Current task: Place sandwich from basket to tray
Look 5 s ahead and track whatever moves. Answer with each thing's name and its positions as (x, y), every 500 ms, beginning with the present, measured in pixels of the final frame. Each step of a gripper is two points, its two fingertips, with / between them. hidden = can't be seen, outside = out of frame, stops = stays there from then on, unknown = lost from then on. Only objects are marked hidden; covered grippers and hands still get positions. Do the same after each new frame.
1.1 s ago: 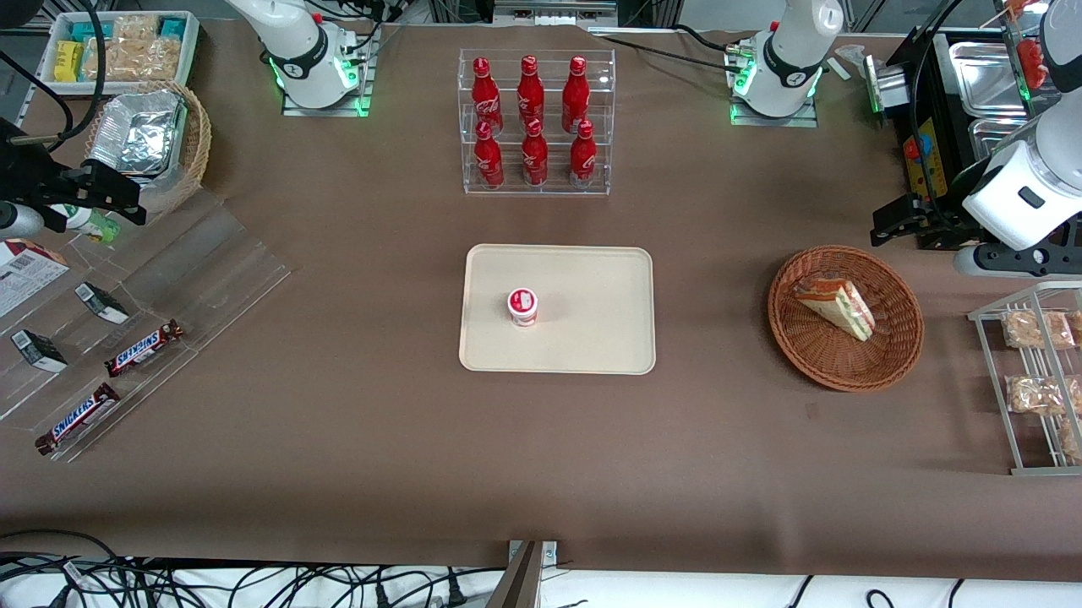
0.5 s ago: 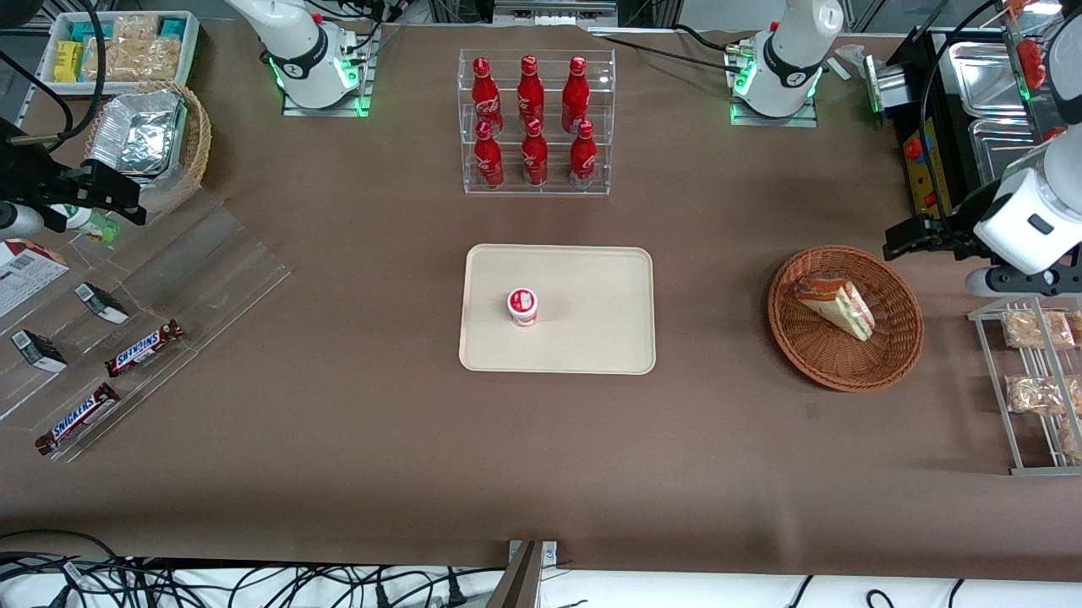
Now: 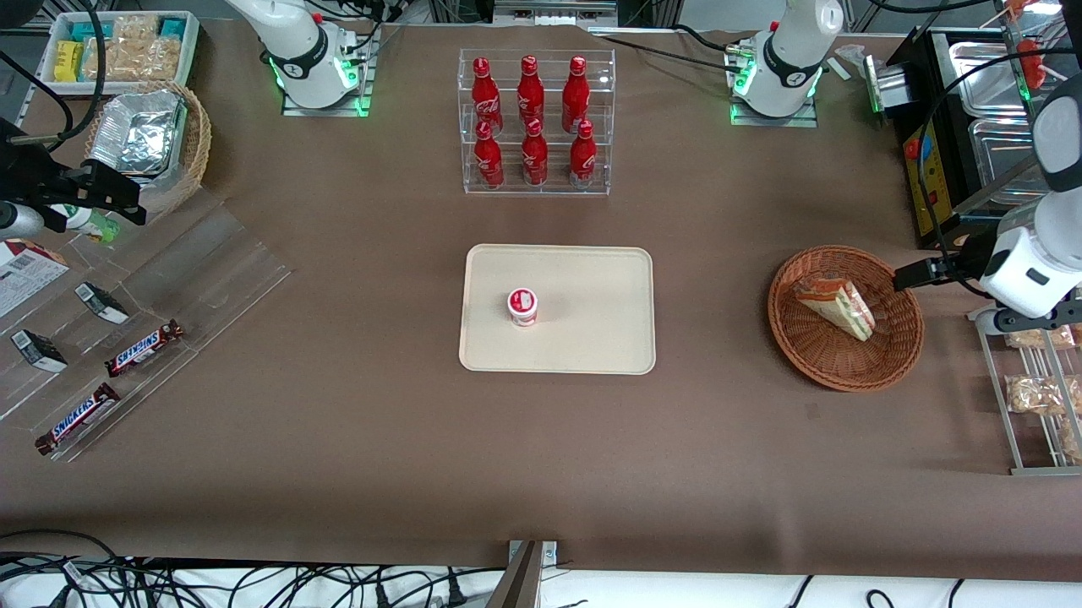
wrapped triangular sandwich: (839, 306) (839, 306) (839, 306) (839, 306) (848, 305) (857, 303) (865, 302) (855, 285) (844, 267) (784, 269) (708, 276)
gripper: (897, 284)/(955, 276) (870, 296)/(918, 276) (854, 306)/(892, 280) (833, 316)/(864, 288) (822, 316)/(848, 292) (830, 310)/(841, 301) (860, 295)/(867, 289) (867, 282)/(877, 277) (852, 254)/(864, 253) (756, 230)/(768, 233) (687, 237)/(698, 240)

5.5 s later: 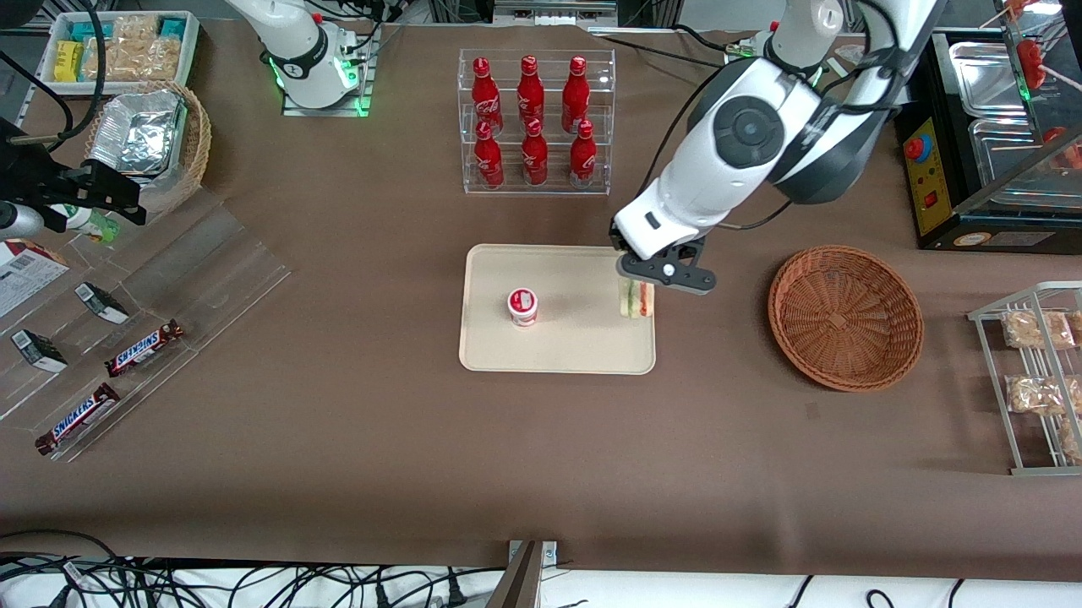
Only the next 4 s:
wrapped triangular sandwich: (637, 282) (613, 305) (604, 307) stops
gripper: (630, 257)/(640, 260) (607, 288)/(617, 290) (599, 293)/(608, 295) (600, 296)/(609, 298) (599, 297)/(606, 299) (588, 295)/(613, 298) (593, 308)/(643, 309) (656, 314)/(711, 304) (735, 311)/(791, 291)

